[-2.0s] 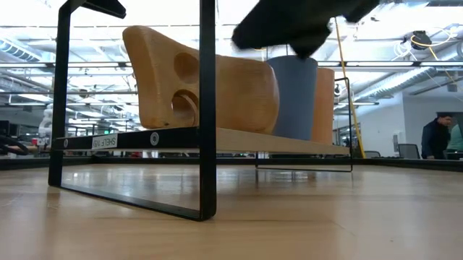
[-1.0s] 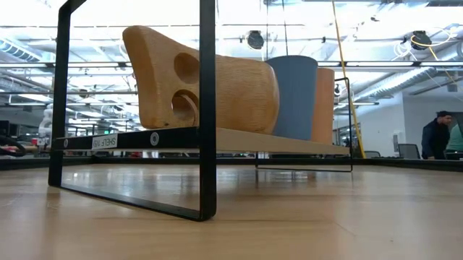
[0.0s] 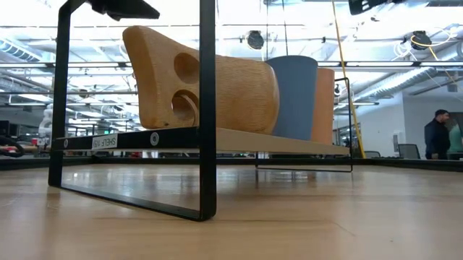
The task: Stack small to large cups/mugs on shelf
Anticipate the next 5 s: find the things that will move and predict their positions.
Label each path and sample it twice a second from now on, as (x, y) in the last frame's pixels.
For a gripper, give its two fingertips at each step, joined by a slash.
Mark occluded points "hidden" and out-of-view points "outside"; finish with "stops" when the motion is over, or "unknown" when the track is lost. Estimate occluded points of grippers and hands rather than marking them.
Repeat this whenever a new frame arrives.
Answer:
robot's left gripper: (161, 16)/(161, 16) (147, 28)/(147, 28) (145, 42)/(145, 42) (148, 51)/(148, 51) (148, 51)/(147, 51) (148, 51)/(147, 51) (148, 51)/(147, 51) (147, 51)/(147, 51) (135, 48)/(134, 48) (130, 65)/(130, 65) (127, 69)/(127, 69)
robot's right gripper: outside (353, 1)/(353, 1) (363, 24)/(363, 24) (371, 43)/(371, 43) (378, 42)/(378, 42) (380, 42)/(380, 42) (371, 49)/(371, 49) (363, 73)/(363, 73) stops

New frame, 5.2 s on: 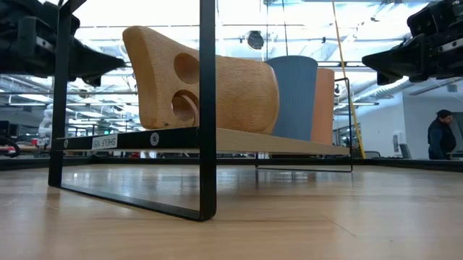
robot's left gripper: (124, 63)/(124, 62) (117, 66)/(117, 66) (112, 69)/(112, 69) (112, 70)/(112, 69) (113, 70)/(112, 70) (114, 67)/(113, 67) stops

